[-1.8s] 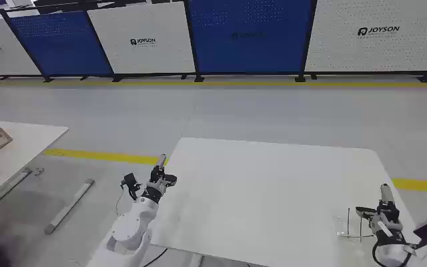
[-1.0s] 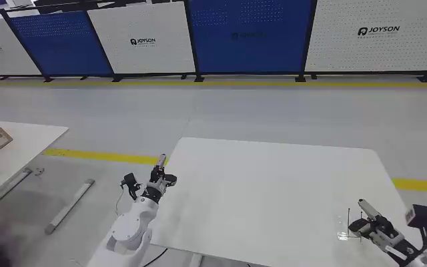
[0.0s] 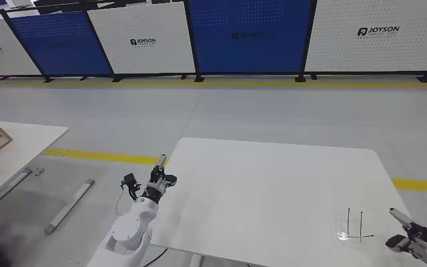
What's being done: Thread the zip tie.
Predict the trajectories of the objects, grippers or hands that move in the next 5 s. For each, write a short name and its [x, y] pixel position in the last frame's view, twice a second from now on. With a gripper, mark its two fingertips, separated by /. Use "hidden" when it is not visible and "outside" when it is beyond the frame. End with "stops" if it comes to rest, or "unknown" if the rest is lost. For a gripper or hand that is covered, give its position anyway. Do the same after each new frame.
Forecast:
robot's right gripper: [392, 209]/[388, 240] [377, 213]/[391, 245] [376, 212]/[393, 244] [367, 217]/[393, 246] [368, 216]/[393, 245] [372, 225]/[399, 245] [370, 226]/[401, 244] [364, 229]/[393, 239] [366, 231]/[378, 236] [369, 233]/[376, 237] [369, 234]/[375, 237]

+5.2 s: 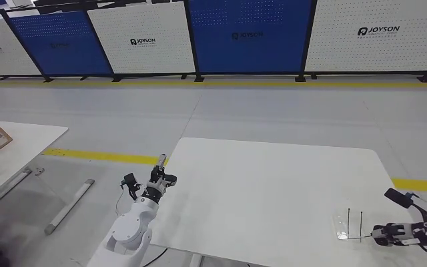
black zip tie: [357, 238] [362, 234] [364, 231] [356, 214] [342, 210] [327, 208] [311, 207] [293, 201] [288, 194] [281, 193] [278, 187]
robot's right gripper: [371, 235]/[372, 236] [377, 233]/[378, 233] [381, 232]/[381, 232] [371, 212]/[371, 212] [367, 212]/[367, 212] [331, 207]/[331, 207] [328, 208]/[328, 208] [307, 199]/[307, 199] [301, 194]/[301, 194] [295, 192]/[295, 193] [291, 177]/[291, 177]

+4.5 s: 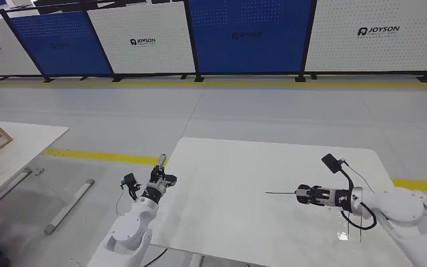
black zip tie: [281, 193] [278, 187] [275, 181] [274, 174] [270, 176] [262, 182] [262, 184] [258, 178] [258, 174] stops
robot's left gripper: [172, 175]/[164, 153] [172, 175]/[164, 153] [172, 175]/[164, 153] [172, 175]/[164, 153] [172, 175]/[164, 153] [172, 175]/[164, 153] [172, 175]/[164, 153] [172, 175]/[164, 153] [172, 175]/[164, 153] [172, 175]/[164, 153] [198, 189]/[199, 162]
robot's right gripper: [295, 192]/[295, 193] [291, 177]/[291, 177] [287, 180]/[287, 180] [287, 174]/[287, 174] [282, 176]/[282, 176] [273, 180]/[273, 180] [273, 182]/[273, 182] [271, 178]/[271, 177] [271, 174]/[271, 174] stops

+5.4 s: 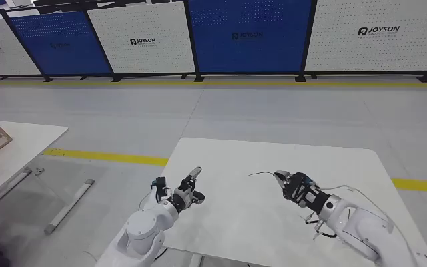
black zip tie: [261, 172] [256, 180] [251, 183] [246, 186] [246, 186] [246, 186] [246, 186] [246, 187] [246, 187] [244, 186] [242, 185]
robot's left gripper: [201, 193]/[200, 165] [218, 205]/[212, 172] [227, 210]/[222, 175] [235, 208]/[230, 172] [243, 202]/[235, 166] [243, 200]/[233, 165] [243, 191]/[238, 174] [250, 194]/[245, 176] [249, 185]/[249, 185] stops
robot's right gripper: [273, 173]/[274, 172] [266, 179]/[266, 179] [259, 184]/[260, 184] [255, 186]/[255, 185] [255, 186]/[255, 185] [255, 186]/[255, 185] [255, 186]/[255, 185] [255, 186]/[255, 185] [255, 186]/[255, 185] [256, 192]/[261, 180] [269, 201]/[293, 174]

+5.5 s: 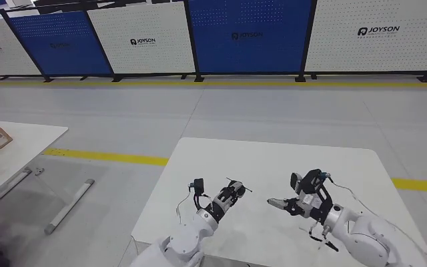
black zip tie: [240, 184] [244, 190] [243, 187] [248, 190] [250, 189] [251, 191] [250, 191] [250, 192] [251, 192] stops
robot's left gripper: [242, 181]/[242, 181] [249, 189]/[249, 189] [245, 184]/[245, 184] [250, 187]/[251, 187] [252, 185]/[252, 185] [254, 188]/[254, 188] [252, 189]/[252, 189] [252, 189]/[252, 189] [254, 190]/[254, 190] [251, 201]/[257, 186] [251, 201]/[258, 184]
robot's right gripper: [268, 201]/[291, 176] [273, 194]/[284, 192] [267, 198]/[278, 197] [267, 194]/[273, 197] [264, 197]/[270, 199] [263, 193]/[268, 199] [260, 196]/[261, 196] [258, 196]/[260, 199] [259, 198]/[259, 198] stops

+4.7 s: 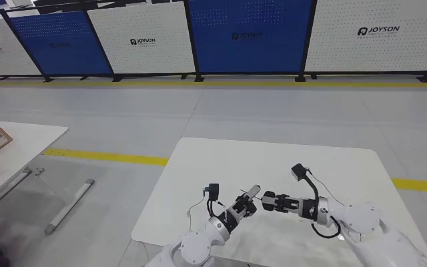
black zip tie: [252, 195] [253, 194] [253, 194] [252, 194] [250, 192] [246, 190] [236, 182] [238, 186] [227, 181] [216, 176] [209, 174]
robot's left gripper: [252, 202]/[259, 185] [249, 199]/[255, 181] [253, 195]/[256, 186] [256, 191]/[256, 191] [252, 189]/[252, 189] [249, 188]/[249, 188] [237, 179]/[237, 179] [240, 184]/[240, 184] [236, 186]/[236, 186] [216, 169]/[216, 168] [220, 175]/[220, 175]
robot's right gripper: [260, 199]/[260, 199] [261, 198]/[261, 198] [261, 198]/[261, 198] [261, 198]/[261, 198] [268, 194]/[271, 198] [282, 193]/[282, 200] stops

